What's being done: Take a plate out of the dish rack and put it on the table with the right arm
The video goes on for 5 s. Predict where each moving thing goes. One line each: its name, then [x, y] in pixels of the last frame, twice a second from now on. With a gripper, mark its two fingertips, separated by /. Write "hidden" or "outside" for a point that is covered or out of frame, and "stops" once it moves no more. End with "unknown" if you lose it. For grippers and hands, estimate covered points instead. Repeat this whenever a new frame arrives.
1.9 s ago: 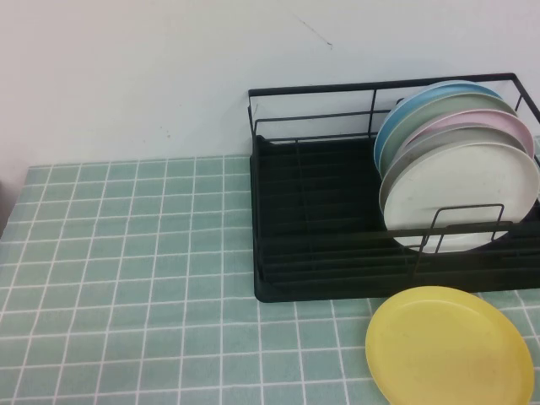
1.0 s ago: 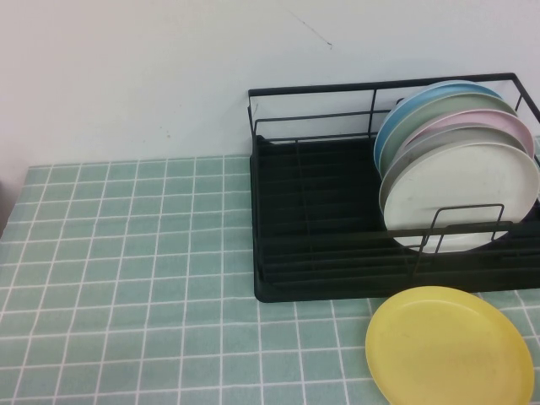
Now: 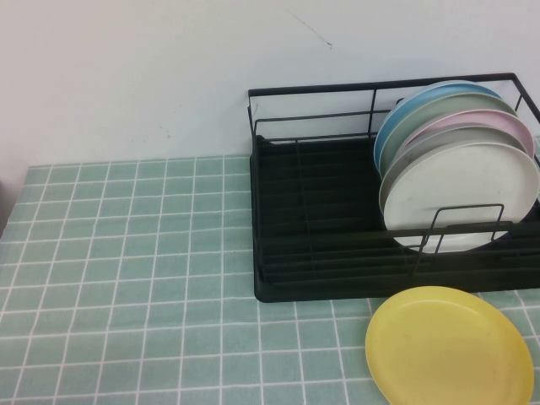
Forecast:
robot's right gripper: outside outside outside outside outside outside [503, 154]/[510, 132] [483, 168]/[488, 146] [496, 139]/[503, 115] [488, 157]/[494, 135] [487, 149]/[490, 141]

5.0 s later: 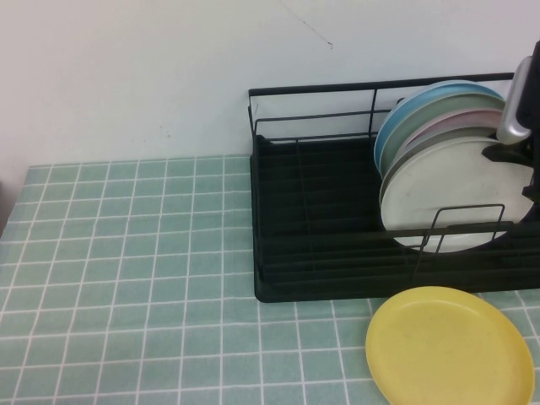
white plate: [458, 194] [458, 194] [467, 163] [468, 162] [475, 161] [490, 162] [515, 185] [529, 265] [505, 321] [475, 331] [461, 338]
robot's right gripper: [487, 149]/[490, 141] [487, 149]/[490, 141] [511, 118]/[515, 111] [516, 116]/[520, 109] [517, 117]/[520, 110] [529, 104]/[533, 97] outside outside outside [530, 326]/[536, 327] [528, 343]/[534, 345]

